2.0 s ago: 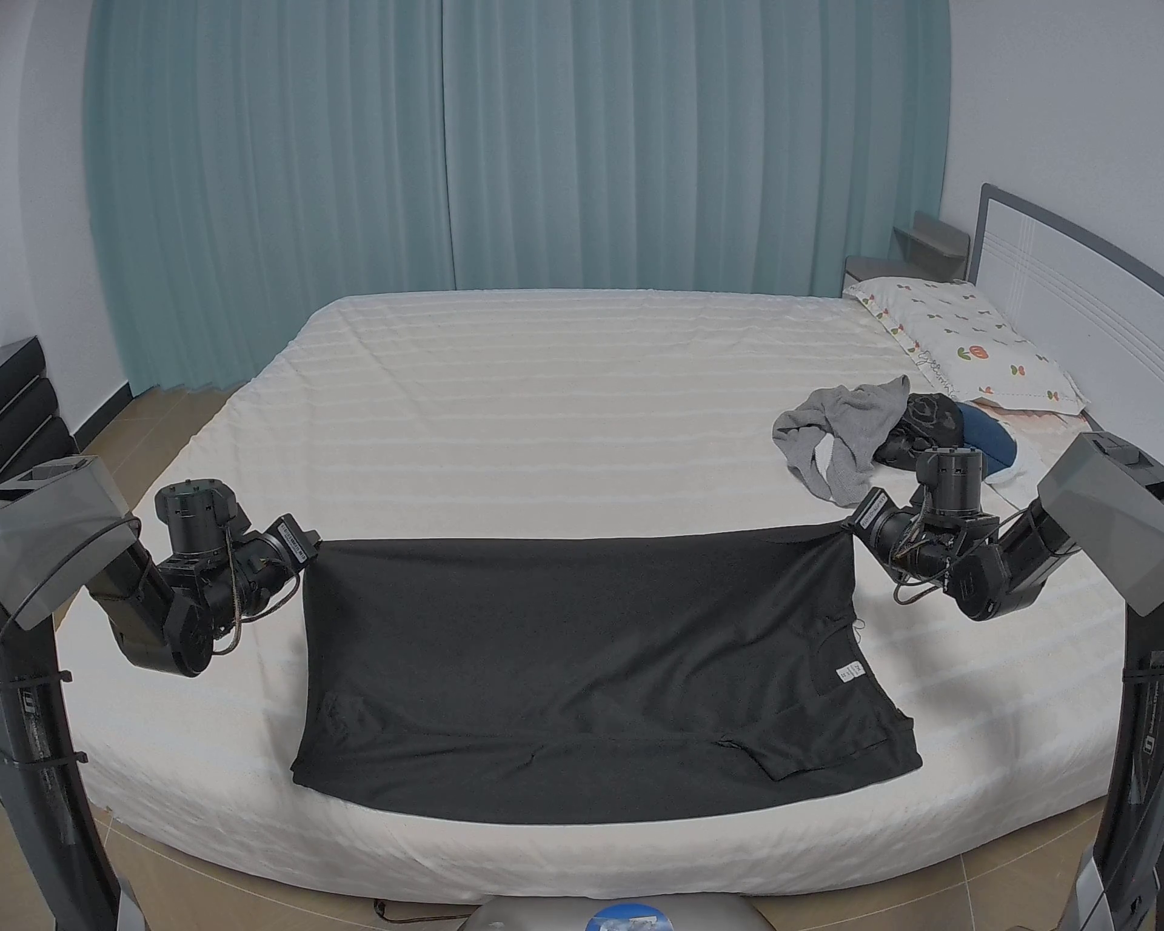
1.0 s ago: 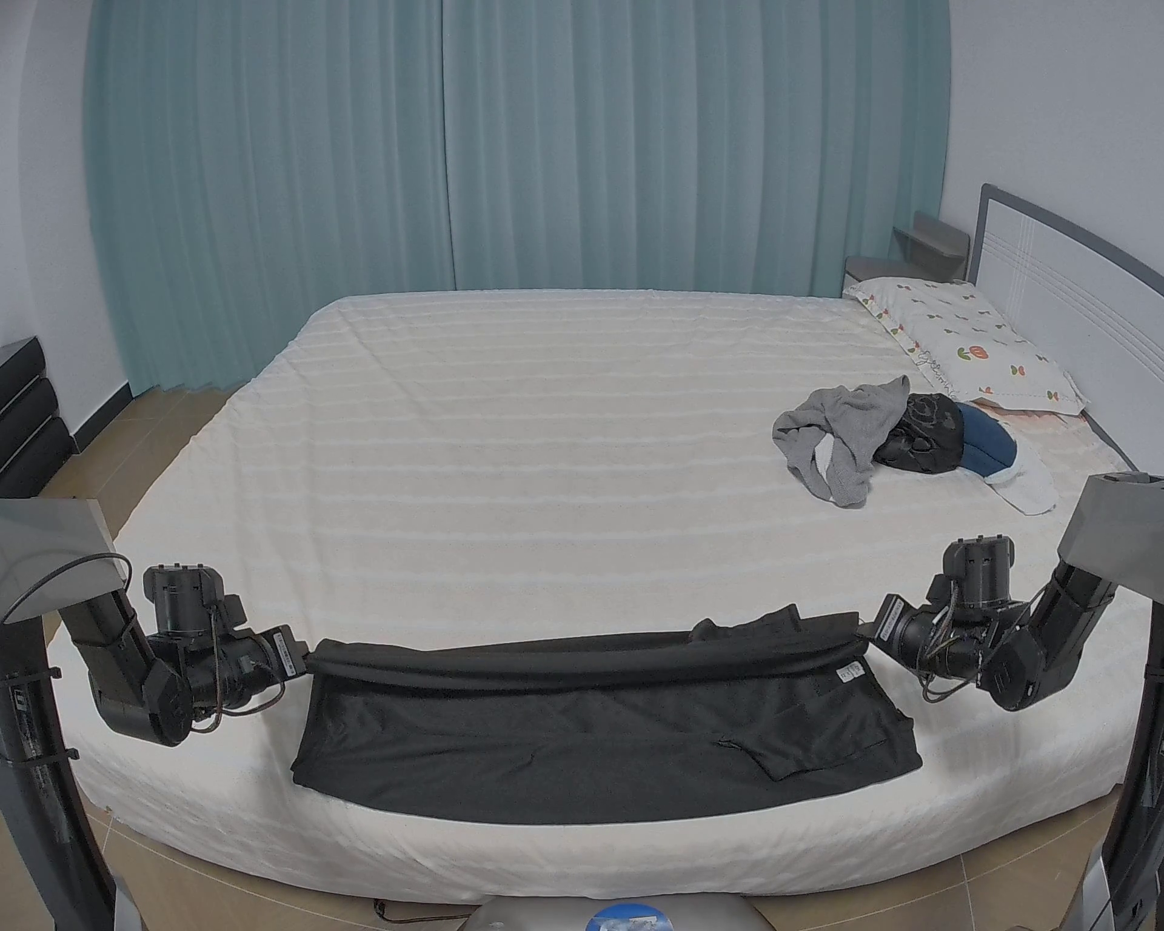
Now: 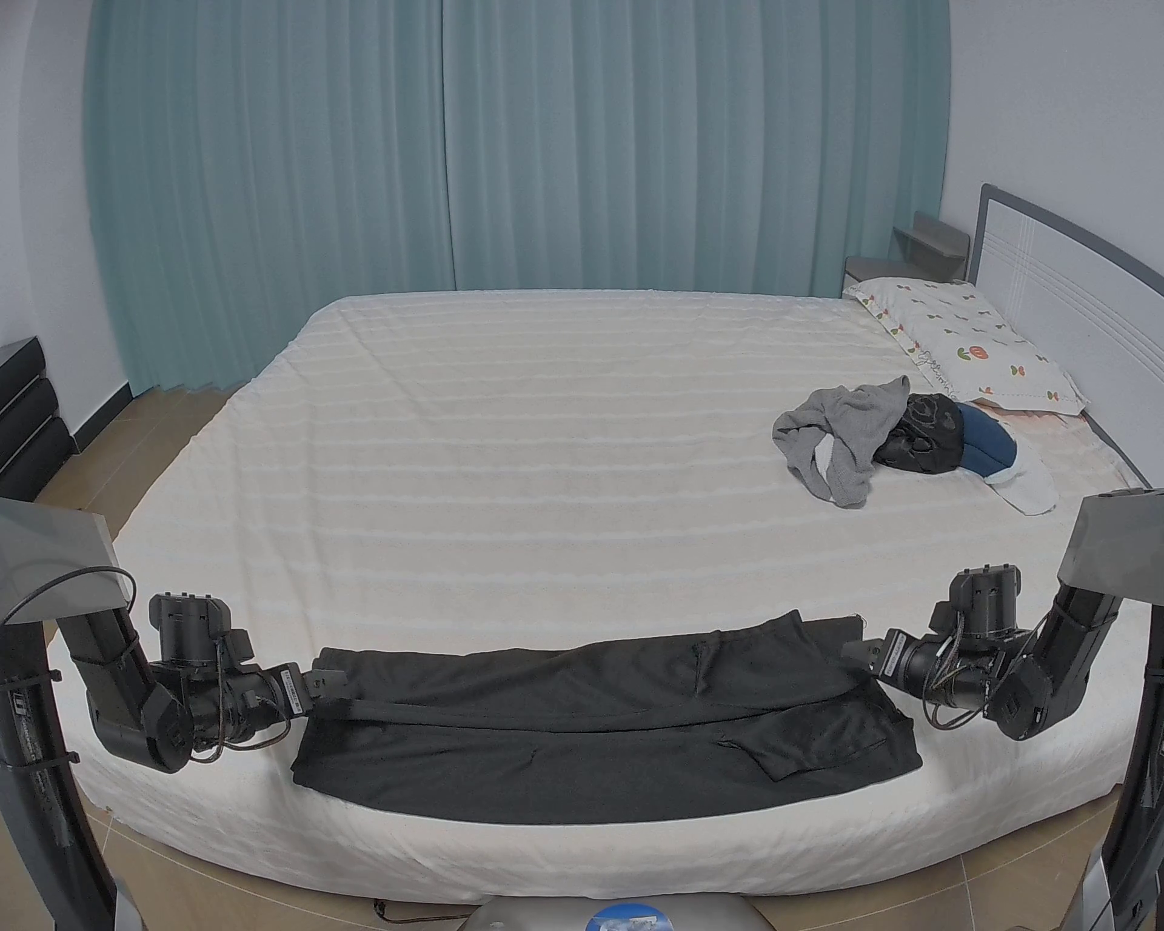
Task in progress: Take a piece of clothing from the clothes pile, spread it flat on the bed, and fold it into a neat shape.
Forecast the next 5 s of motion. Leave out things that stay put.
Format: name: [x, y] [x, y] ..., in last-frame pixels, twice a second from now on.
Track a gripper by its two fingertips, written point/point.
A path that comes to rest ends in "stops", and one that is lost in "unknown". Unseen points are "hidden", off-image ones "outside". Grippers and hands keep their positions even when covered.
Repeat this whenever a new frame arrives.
black shirt: [606, 726] [606, 726] [606, 726] [605, 725] [604, 724] [604, 723] [606, 722] [606, 724] [606, 702] [607, 684] [606, 685]
robot's left gripper: [280, 696]/[342, 678] [285, 640]/[339, 603] [315, 651]/[365, 618] [326, 644]/[329, 642] [320, 632]/[323, 630] [321, 634]/[323, 631] [321, 638]/[324, 635] [292, 654]/[337, 609] [274, 691]/[320, 640] [295, 736]/[345, 691] [317, 727]/[324, 722]
robot's right gripper: [850, 641]/[891, 662] [854, 569]/[893, 618] [851, 572]/[881, 627] [850, 581]/[881, 636] [848, 577]/[878, 631] [852, 606]/[858, 616] [863, 596]/[864, 599] [850, 571]/[881, 625] [857, 569]/[885, 629] [852, 579]/[881, 639] [853, 578]/[881, 637]

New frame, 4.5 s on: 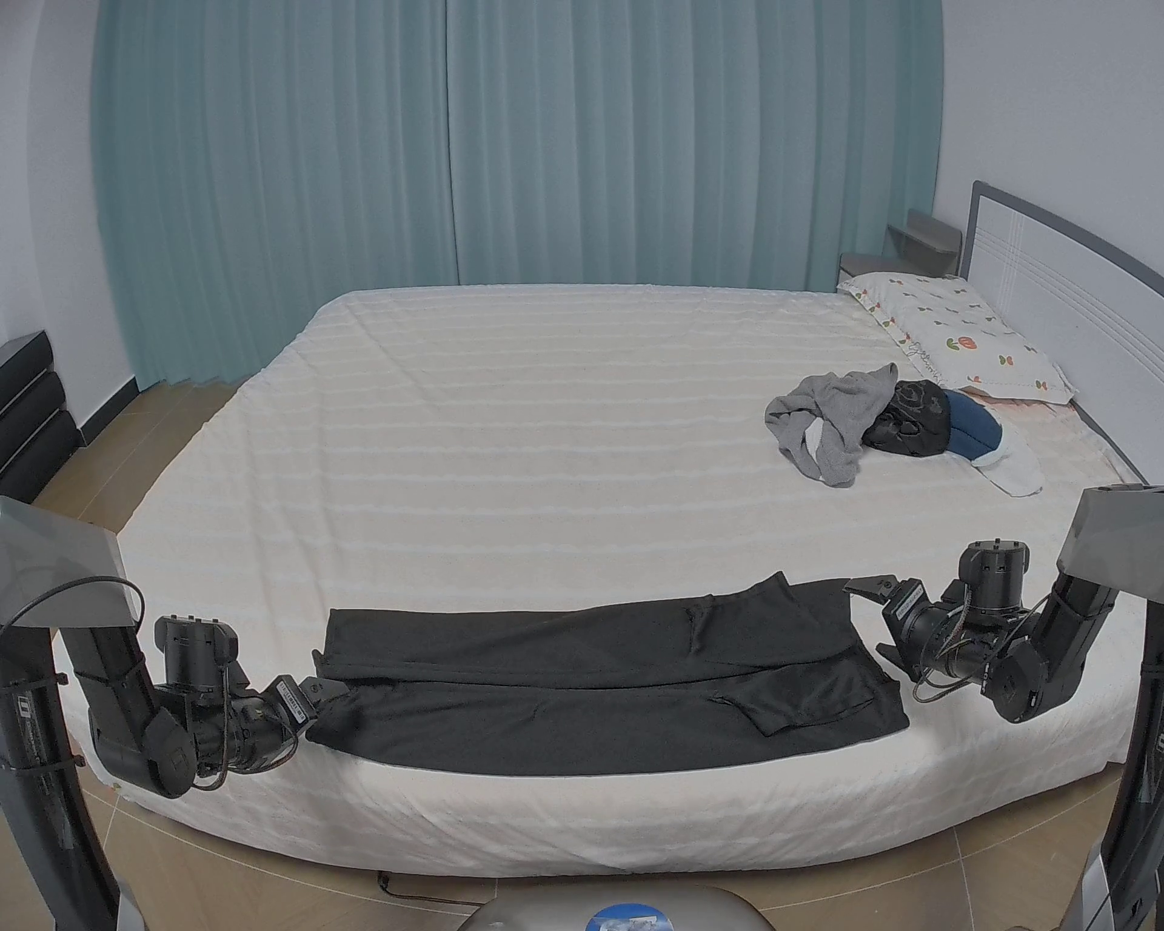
robot's left gripper: [295, 736]/[345, 691] [317, 727]/[324, 722] [306, 744]/[310, 742] [274, 742]/[328, 710] [284, 669]/[342, 632] [307, 667]/[370, 653] [316, 682]/[378, 670] [345, 678]/[350, 677] [344, 667]/[349, 666] [346, 664]/[351, 663] [359, 650]/[364, 648]

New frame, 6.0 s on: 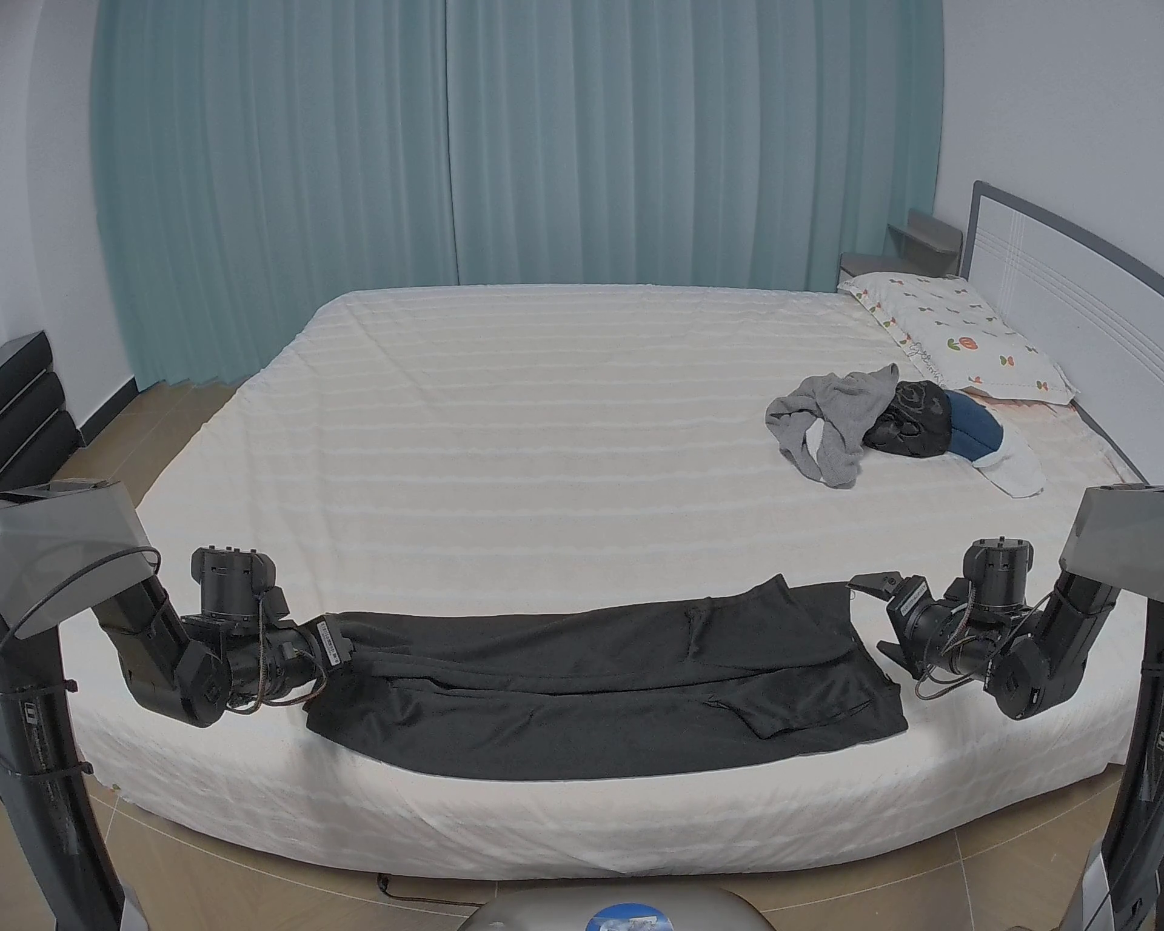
black shirt: [607, 685] [607, 658] [597, 656] [560, 656] [529, 658] [505, 663] [482, 667] [484, 665] [514, 665] [545, 665] [607, 667]
robot's left gripper: [343, 648]/[348, 646] [348, 630]/[352, 627] [362, 623]/[367, 620] [403, 621]/[409, 617] [468, 594]/[475, 591] [540, 587]/[547, 583] [537, 604]/[613, 572] [509, 591]/[589, 546] [452, 619]/[513, 554] [433, 649]/[480, 578] [414, 665]/[457, 594]
robot's right gripper: [856, 576]/[882, 636] [857, 575]/[883, 636] [858, 575]/[884, 636] [858, 575]/[884, 636] [854, 576]/[880, 637] [848, 580]/[876, 641] [845, 583]/[872, 643] [843, 584]/[871, 643] [836, 591]/[867, 651] [792, 608]/[851, 651] [725, 603]/[803, 633]

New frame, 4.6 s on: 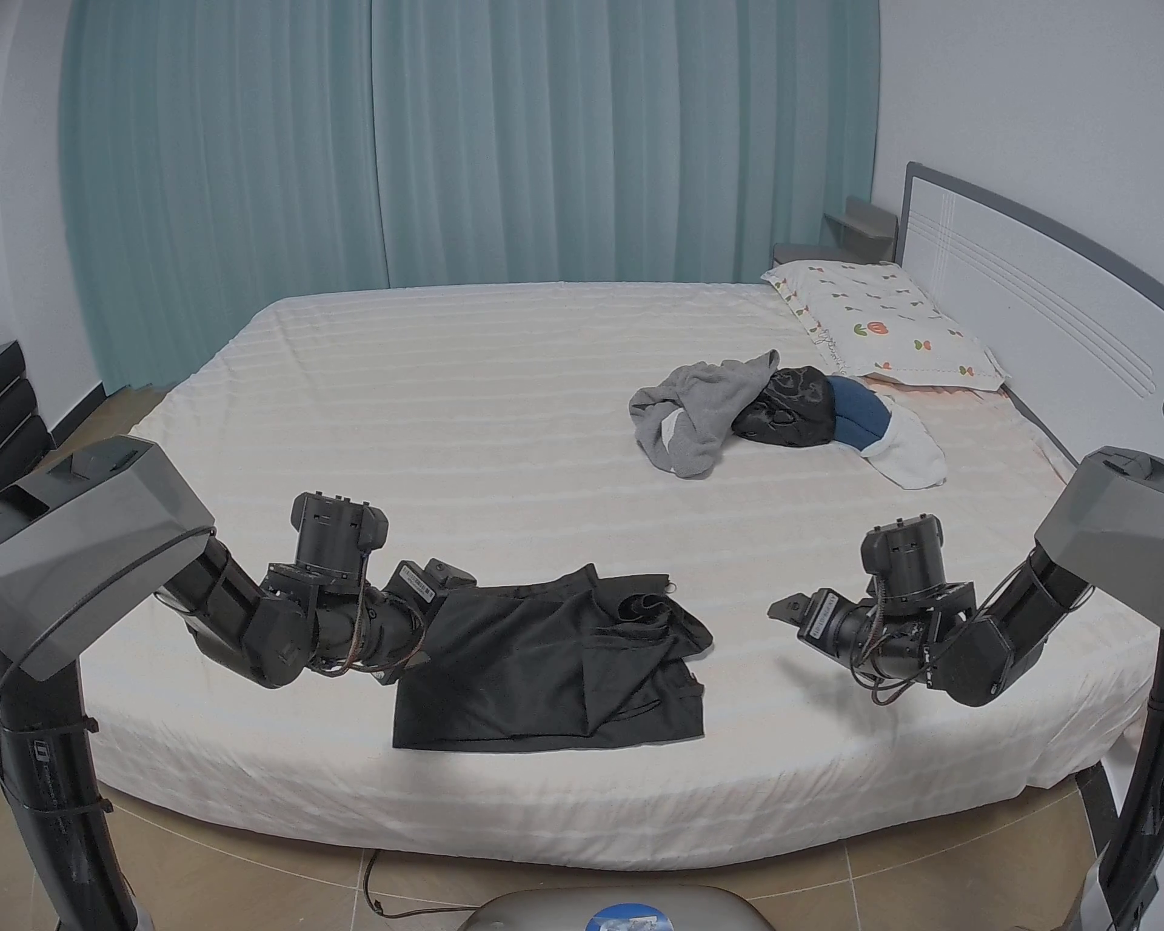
black shirt: [551, 665] [613, 669] [629, 675] [629, 675] [629, 675] [629, 675] [625, 691] [624, 698] stops
robot's left gripper: [426, 656]/[472, 585] [414, 666]/[457, 596] [414, 669]/[458, 599] [415, 670]/[458, 600] [415, 671]/[458, 601] [415, 671]/[458, 601] [414, 673]/[458, 603] [415, 673]/[458, 604] [416, 670]/[459, 600] [450, 647]/[506, 592] [467, 642]/[526, 595]
robot's right gripper: [774, 603]/[839, 642] [712, 605]/[793, 632] [675, 625]/[761, 640] [704, 645]/[788, 658] [790, 691]/[870, 702] [805, 636]/[876, 661] [697, 601]/[766, 639] [642, 610]/[709, 649] [695, 575]/[753, 618] [725, 573]/[780, 618] [719, 576]/[774, 620]

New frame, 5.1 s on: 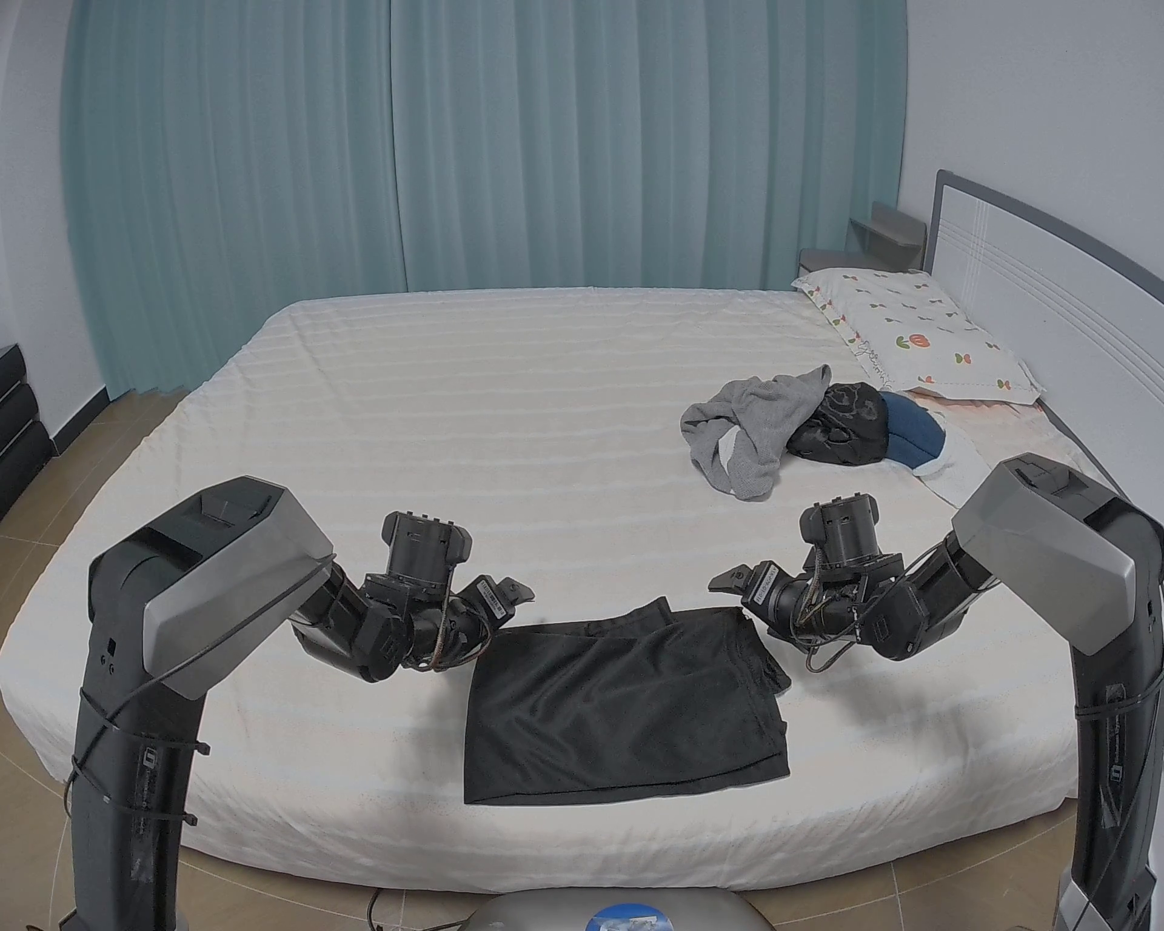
robot's left gripper: [470, 644]/[529, 598] [485, 625]/[488, 622] [476, 626]/[479, 623] [469, 626]/[472, 623] [464, 634]/[476, 626] [432, 645]/[486, 596] [426, 640]/[477, 588] stops
robot's right gripper: [717, 577]/[772, 621] [712, 584]/[770, 622] [713, 595]/[743, 610] [749, 600]/[751, 602] [745, 602]/[756, 608] [737, 628]/[791, 664] [721, 683]/[774, 710] [752, 709]/[761, 713] [781, 729]/[784, 730] [791, 749]/[795, 750] [759, 654]/[811, 675]

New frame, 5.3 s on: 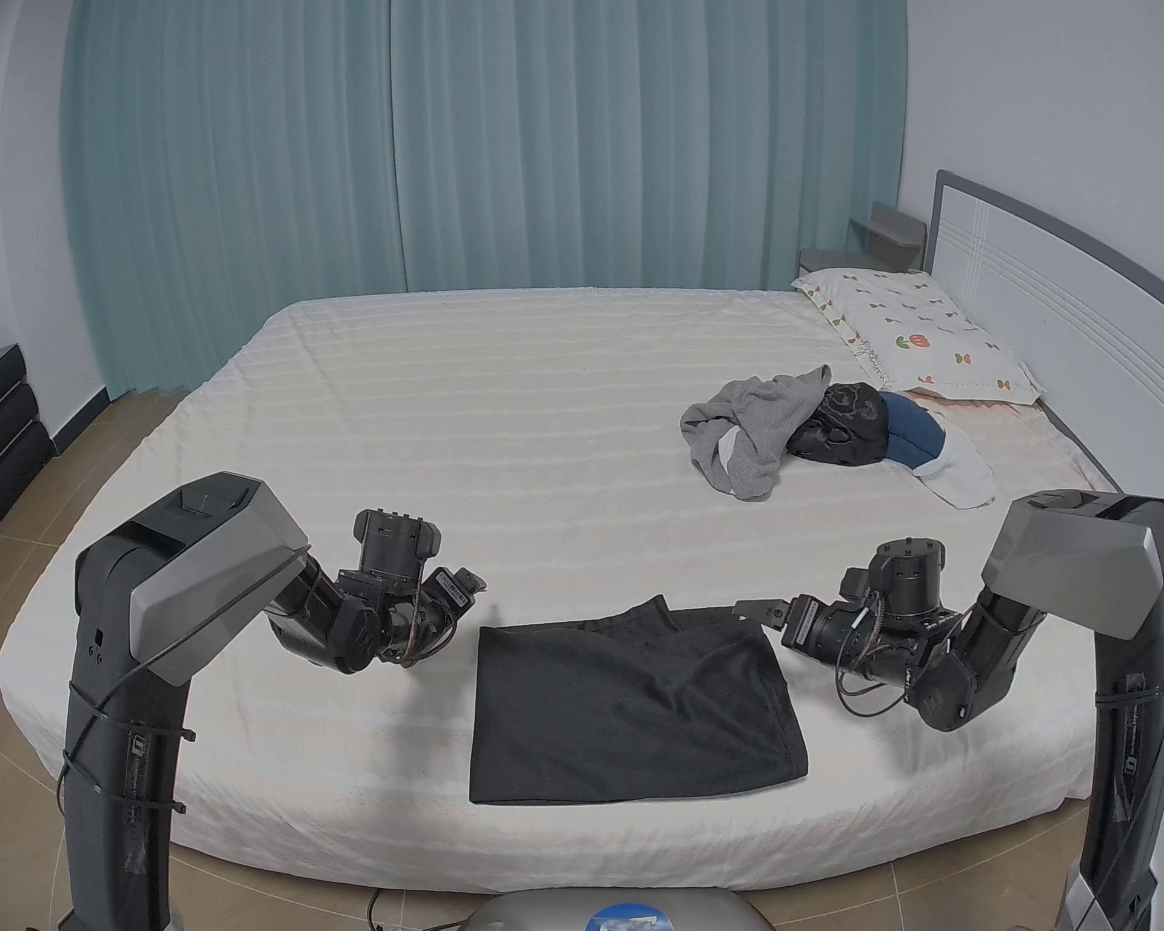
robot's left gripper: [426, 640]/[478, 587] [427, 640]/[479, 588] [430, 641]/[483, 590] [445, 652]/[504, 606] [480, 634]/[484, 632] [472, 627]/[476, 625] [471, 627]/[474, 624] [458, 639]/[489, 615] [437, 644]/[489, 589] [430, 637]/[480, 579] [430, 636]/[479, 577]
robot's right gripper: [740, 598]/[791, 625] [721, 583]/[771, 613] [742, 606]/[750, 611] [764, 597]/[767, 599] [766, 594]/[769, 596] [770, 585]/[772, 586] [765, 581]/[767, 583] [746, 578]/[772, 595] [762, 629]/[811, 664] [763, 705]/[812, 734] [792, 740]/[795, 741]

